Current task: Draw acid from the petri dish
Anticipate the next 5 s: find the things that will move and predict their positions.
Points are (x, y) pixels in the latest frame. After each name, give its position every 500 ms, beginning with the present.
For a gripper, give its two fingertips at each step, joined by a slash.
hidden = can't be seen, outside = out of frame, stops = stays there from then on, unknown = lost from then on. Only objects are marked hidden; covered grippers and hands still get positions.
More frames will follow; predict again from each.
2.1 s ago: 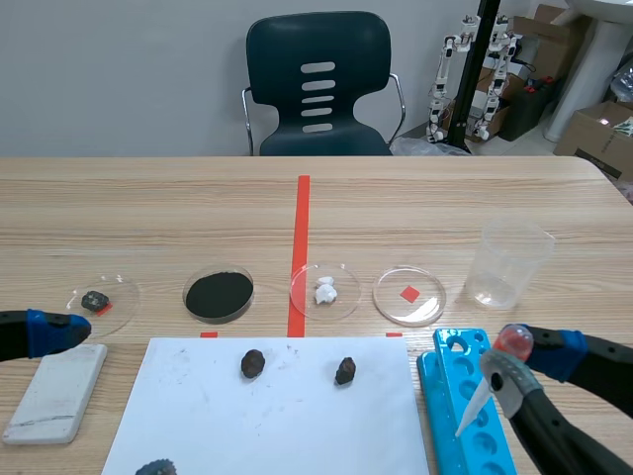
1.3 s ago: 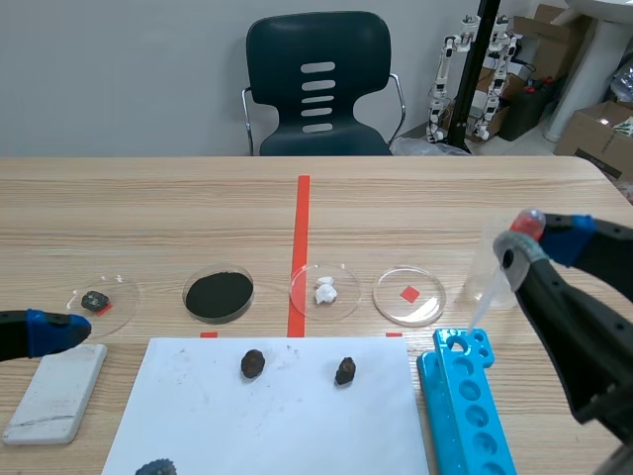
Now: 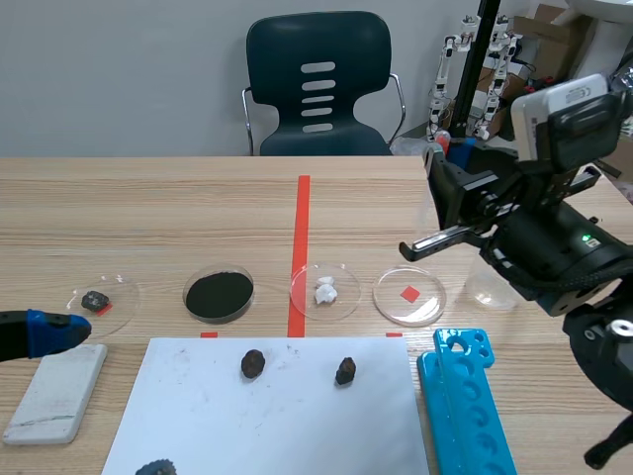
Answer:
clear plastic dropper with red-banded bulb: (432, 179) (426, 220) (425, 230) (425, 243) (425, 242) (424, 244) stops
robot's right gripper: (436, 152)/(447, 149) (431, 192)/(441, 189) (430, 200)/(440, 197) (431, 213)/(441, 211) (430, 212)/(440, 209) (430, 215)/(440, 212) stops

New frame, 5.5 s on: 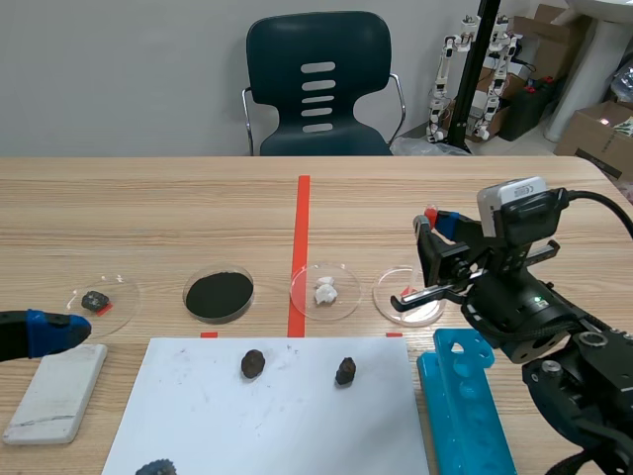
clear plastic dropper with red-banded bulb: (421, 247) (421, 247) (421, 247) (421, 247) (435, 226) (449, 205) (497, 201) (528, 230) (548, 264) (556, 278) (556, 278)
robot's right gripper: (425, 220)/(439, 216) (425, 220)/(439, 216) (425, 220)/(439, 216) (425, 220)/(439, 216) (425, 220)/(439, 216) (432, 180)/(449, 175) (510, 164)/(532, 154) (545, 232)/(569, 215) (569, 255)/(592, 236) stops

